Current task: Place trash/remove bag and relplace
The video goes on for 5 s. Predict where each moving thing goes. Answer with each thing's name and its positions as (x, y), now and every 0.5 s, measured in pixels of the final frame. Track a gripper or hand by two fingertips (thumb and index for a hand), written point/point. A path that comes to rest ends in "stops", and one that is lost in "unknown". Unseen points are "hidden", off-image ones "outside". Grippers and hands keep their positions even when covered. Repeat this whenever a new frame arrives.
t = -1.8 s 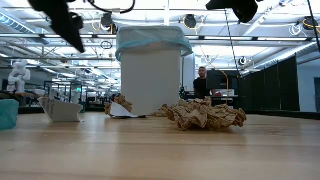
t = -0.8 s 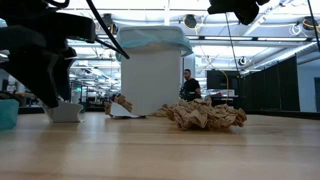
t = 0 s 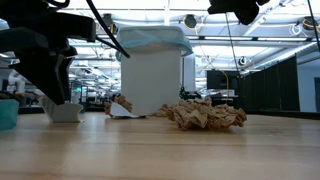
white paper scrap: (61, 111) (61, 111) (66, 107) (84, 76) (130, 18) (153, 1) (154, 10) hidden hidden hidden hidden
hand on the left: outside outside outside outside (35, 90)/(33, 93) (15, 77)/(13, 80) outside outside outside outside outside
hand on the right: outside outside outside (96, 104)/(96, 107) (79, 104)/(80, 107) (52, 100)/(52, 103) (38, 99)/(40, 104) (32, 99)/(35, 104) (22, 97)/(23, 101) (13, 94)/(15, 99) (9, 91)/(10, 96)
robot's left gripper: (68, 101)/(63, 105) (66, 112)/(61, 118) (70, 107)/(70, 107) (86, 68)/(86, 68) outside outside (153, 5)/(153, 5) (151, 22)/(151, 22) (156, 37)/(156, 36) (155, 32)/(158, 29) (151, 36)/(155, 34)
robot's right gripper: (209, 3)/(208, 12) (211, 4)/(210, 13) (211, 3)/(210, 12) (214, 1)/(212, 10) outside/(223, 1) outside/(223, 0) outside outside outside/(218, 1) outside/(210, 2) outside/(210, 1)

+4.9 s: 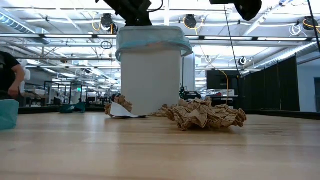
hand on the left: outside outside (5, 79)/(5, 82) (24, 85)/(24, 88) (44, 91)/(43, 94) (52, 88)/(51, 91) (68, 80)/(68, 84) (85, 76)/(84, 79) (91, 71)/(89, 75) (94, 67)/(93, 71) (96, 67)/(95, 71)
hand on the right: (10, 92)/(11, 97) (6, 87)/(5, 91) (7, 79)/(5, 82) (29, 81)/(27, 84) (51, 83)/(50, 87) (67, 80)/(67, 84) (81, 78)/(81, 82) (90, 75)/(89, 78) (96, 72)/(94, 76) (98, 70)/(96, 73) (101, 67)/(99, 70)
robot's left gripper: (152, 36)/(156, 33) (153, 30)/(157, 27) (152, 15)/(155, 11) (138, 10)/outside (120, 17)/(116, 5) (124, 21)/(120, 9) (127, 19)/(123, 7) (127, 19)/(123, 7) (129, 20)/(126, 9) stops
robot's right gripper: outside/(210, 1) outside/(212, 3) outside/(210, 9) (212, 0)/(210, 10) (212, 2)/(211, 12) (212, 2)/(211, 12) (209, 9)/(210, 16) (210, 8)/(210, 16) (214, 15)/(212, 25) (206, 42)/(206, 48) (204, 43)/(204, 49)

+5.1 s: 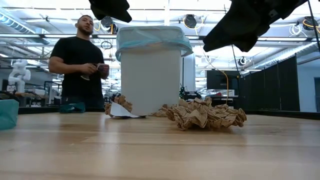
hand on the left: (96, 67)/(95, 71) (100, 64)/(99, 68) (103, 65)/(102, 70) (102, 67)/(101, 71) (97, 68)/(97, 72) (99, 74)/(98, 78) (100, 73)/(98, 77) (100, 72)/(99, 76) (101, 71)/(100, 75) (104, 71)/(102, 75) (105, 78)/(104, 81)
hand on the right: (102, 66)/(99, 69) (107, 62)/(105, 65) (107, 61)/(104, 64) (104, 66)/(102, 69) (104, 69)/(103, 73) (105, 72)/(103, 75) (104, 72)/(102, 75) (103, 71)/(102, 75) (103, 71)/(102, 75) (106, 74)/(105, 77) (106, 78)/(108, 82)
robot's right gripper: (204, 43)/(204, 49) (206, 48)/(207, 53) (220, 82)/(222, 84) (221, 99)/(223, 101) (222, 99)/(224, 102) (215, 110)/(218, 111) (213, 109)/(215, 110) (216, 112)/(216, 112) (210, 106)/(211, 106) (198, 95)/(202, 98) (197, 99)/(200, 102)

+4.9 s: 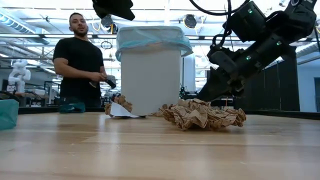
crumpled brown paper: (186, 108) (185, 107) (169, 53) (164, 26) (160, 4) hidden hidden hidden hidden hidden hidden
crumpled brown paper: (171, 112) (171, 112) (161, 114) stops
hand on the left: (106, 76)/(105, 80) (102, 82)/(100, 85) (98, 85)/(96, 88) (98, 86)/(96, 89) (99, 85)/(96, 89) (100, 82)/(98, 85) (95, 81)/(94, 85) (93, 82)/(92, 86) (94, 85)/(93, 89) stops
hand on the right: (106, 76)/(109, 80) (105, 84)/(106, 89) (101, 88)/(102, 93) (100, 89)/(100, 94) (100, 89)/(99, 95) (101, 87)/(99, 93) (101, 84)/(101, 89) (102, 82)/(102, 86) (101, 79)/(100, 83) (102, 80)/(100, 84) (104, 81)/(102, 86)
robot's left gripper: (132, 18)/(130, 8) (133, 18)/(131, 7) (127, 15)/(122, 2) (102, 12)/outside (113, 20)/(104, 10) (112, 29)/(103, 21) (112, 29)/(104, 20) (120, 19)/(112, 7) (141, 12)/outside (145, 12)/outside (144, 12)/outside
robot's right gripper: (196, 99)/(200, 102) (196, 97)/(196, 97) (175, 42)/(175, 42) outside (159, 15)/(159, 15) (155, 25)/(157, 28) outside/(161, 2) outside outside (193, 4)/(192, 11) (194, 6)/(193, 12)

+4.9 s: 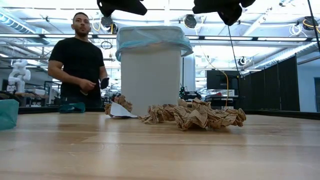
hand on the left: (95, 84)/(93, 89) (96, 84)/(94, 89) (97, 84)/(94, 89) (96, 84)/(94, 89) (96, 84)/(94, 88) (97, 83)/(95, 87) (98, 82)/(97, 86) (102, 78)/(99, 82) (101, 80)/(99, 84) (101, 79)/(100, 83) (102, 84)/(100, 88)
hand on the right: (103, 80)/(102, 85) (104, 82)/(102, 87) (105, 83)/(103, 88) (105, 84)/(103, 89) (105, 84)/(103, 89) (105, 83)/(103, 89) (103, 83)/(103, 89) (104, 80)/(106, 85) (105, 83)/(110, 89) (104, 86)/(109, 91) (102, 89)/(104, 94)
robot's left gripper: (144, 12)/outside (144, 12)/outside (144, 12)/outside (144, 12)/outside (144, 12)/outside (145, 13)/(145, 0) (150, 20)/(151, 9) (150, 21)/(151, 11) (152, 25)/(153, 17) (149, 45)/(149, 39) (151, 50)/(151, 45)
robot's right gripper: (194, 6)/(193, 11) (201, 35)/(201, 37) (201, 34)/(201, 37) (198, 28)/(198, 32) (199, 25)/(198, 30) (203, 26)/(201, 31) (205, 25)/(203, 30) (205, 25)/(203, 30) (210, 46)/(207, 50) (212, 54)/(210, 57) (220, 88)/(219, 90)

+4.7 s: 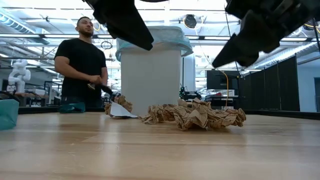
large crumpled brown paper: (206, 116) (206, 116) (206, 116) (206, 116) (209, 116) (202, 110) (202, 116) (202, 122) stops
crumpled brown paper: (198, 109) (198, 109) (198, 109) (198, 109) (200, 106) (190, 89) hidden hidden (161, 17) (159, 28) (158, 27)
hand on the left: (102, 79)/(100, 83) (103, 85)/(101, 88) (104, 78)/(102, 82) (102, 80)/(100, 84) (88, 88)/(86, 92) (58, 103)/(54, 107) (79, 85)/(77, 89) (101, 68)/(99, 71) (102, 69)/(100, 73) (103, 70)/(101, 74) (102, 66)/(101, 70)
hand on the right: (103, 87)/(109, 91) (102, 89)/(102, 94) (102, 86)/(102, 91) (105, 85)/(107, 90) (107, 89)/(109, 93) (109, 87)/(110, 91) (107, 78)/(109, 81) (106, 69)/(107, 71) stops
robot's left gripper: (150, 49)/(151, 43) (151, 50)/(152, 45) (151, 50)/(152, 45) (151, 50)/(152, 45) (151, 50)/(152, 45) (148, 52)/(149, 48) (118, 69)/(115, 68) (118, 61)/(115, 59) (122, 59)/(119, 57) stops
robot's right gripper: (215, 61)/(212, 65) (213, 95)/(212, 98) (208, 113)/(208, 115) (209, 111)/(208, 113) (210, 122)/(210, 122) (200, 81)/(200, 81) (190, 19)/(190, 19) outside (165, 23)/(165, 23) stops

